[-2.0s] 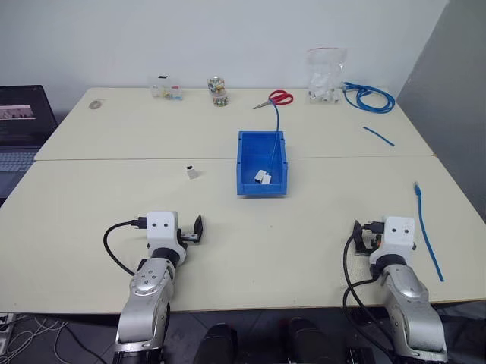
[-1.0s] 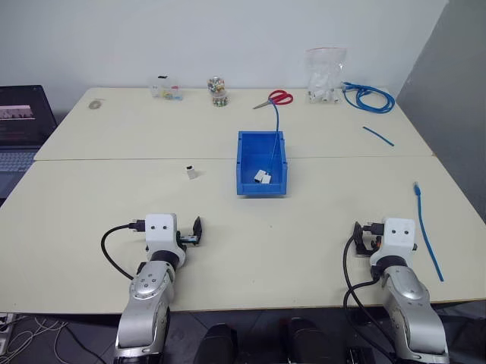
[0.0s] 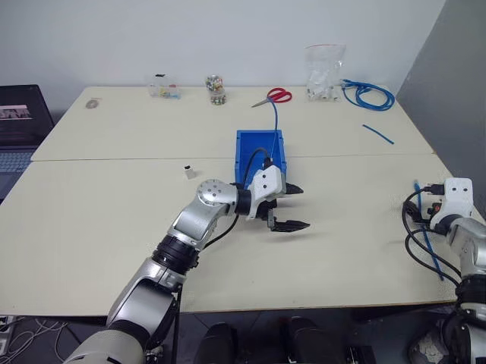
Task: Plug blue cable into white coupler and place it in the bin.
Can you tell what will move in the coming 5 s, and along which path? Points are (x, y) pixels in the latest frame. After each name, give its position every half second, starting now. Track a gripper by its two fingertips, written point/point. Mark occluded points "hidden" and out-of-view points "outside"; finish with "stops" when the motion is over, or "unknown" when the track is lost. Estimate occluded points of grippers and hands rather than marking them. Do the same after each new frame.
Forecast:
blue ethernet cable: (424, 231) (424, 230) (425, 231) (371, 241) (313, 252) (311, 256) (308, 256) (309, 256) (311, 256) stops
white coupler: (189, 172) (189, 172) (189, 172) (188, 171) (194, 169) (194, 169) (191, 170) (192, 170) (195, 169) (199, 168) (199, 169)
left gripper: (305, 191)/(311, 225) (305, 189)/(311, 222) (301, 191)/(307, 225) (245, 237)/(258, 272) (199, 259)/(228, 283) (193, 265)/(226, 287) (193, 259)/(223, 285) (213, 245)/(237, 278) (240, 226)/(243, 261) (256, 227)/(253, 260) (260, 240)/(256, 260)
right gripper: (406, 202)/(438, 203) (406, 201)/(421, 198) (405, 203)/(412, 199) (330, 222)/(333, 219) (279, 250)/(281, 239) (280, 267)/(282, 244) (309, 249)/(316, 217) (330, 251)/(339, 219) (323, 246)/(339, 218) (323, 243)/(343, 217) (317, 242)/(338, 216)

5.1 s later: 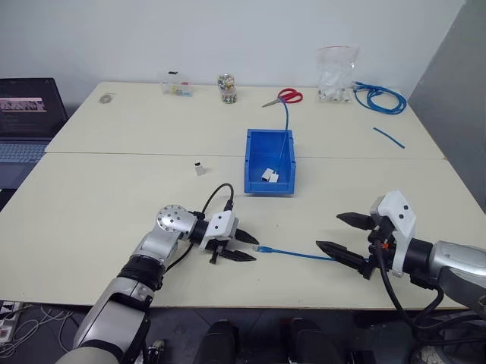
blue ethernet cable: (313, 256) (317, 256) (331, 231) (347, 216) (362, 202) (362, 193) (363, 184) (359, 179) (365, 178) (372, 181) (372, 182)
left gripper: (260, 243)/(257, 259) (262, 245)/(261, 252) (274, 237)/(274, 242) (285, 233)/(284, 237) (295, 228)/(295, 231) (279, 232)/(283, 243) (241, 229)/(258, 246) (184, 190)/(222, 188) (184, 173)/(213, 171) (191, 170)/(204, 168) (182, 178)/(194, 177)
right gripper: (315, 242)/(336, 216) (312, 243)/(333, 218) (306, 240)/(320, 220) (301, 231)/(309, 220) (296, 223)/(297, 220) (297, 216)/(299, 213) (298, 207)/(300, 204) (295, 202)/(297, 199) (300, 199)/(303, 196) (306, 201)/(308, 198) (305, 202)/(308, 199)

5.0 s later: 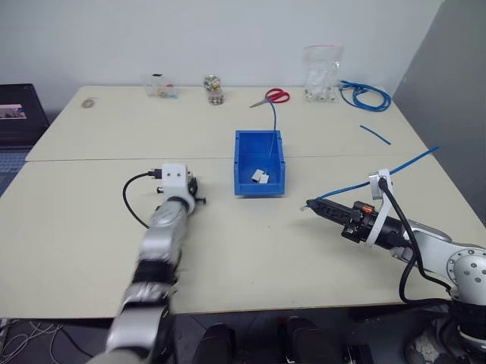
blue ethernet cable: (372, 182) (354, 166) (332, 177) (320, 182) (316, 186) (311, 186) (304, 187) (304, 182) (322, 149) (308, 115) (302, 140)
white coupler: hidden (267, 244) (274, 245) (275, 244) (275, 244) (275, 243) (274, 244) (271, 240) (270, 210) (258, 163) (254, 175)
left gripper: (182, 178)/(194, 177) (269, 241)/(274, 253) (275, 242)/(279, 254) (276, 240)/(280, 253) (276, 240)/(280, 252) (275, 240)/(279, 252) (274, 240)/(278, 252) (269, 234)/(275, 249) (247, 204)/(265, 229) (211, 190)/(243, 201) (205, 185)/(236, 192)
right gripper: (305, 202)/(308, 199) (290, 215)/(292, 209) (280, 232)/(282, 225) (272, 238)/(273, 231) (273, 239)/(275, 232) (272, 239)/(274, 232) (270, 241)/(272, 234) (269, 237)/(271, 229) (272, 199)/(275, 193) (267, 142)/(272, 138) (299, 121)/(314, 115)

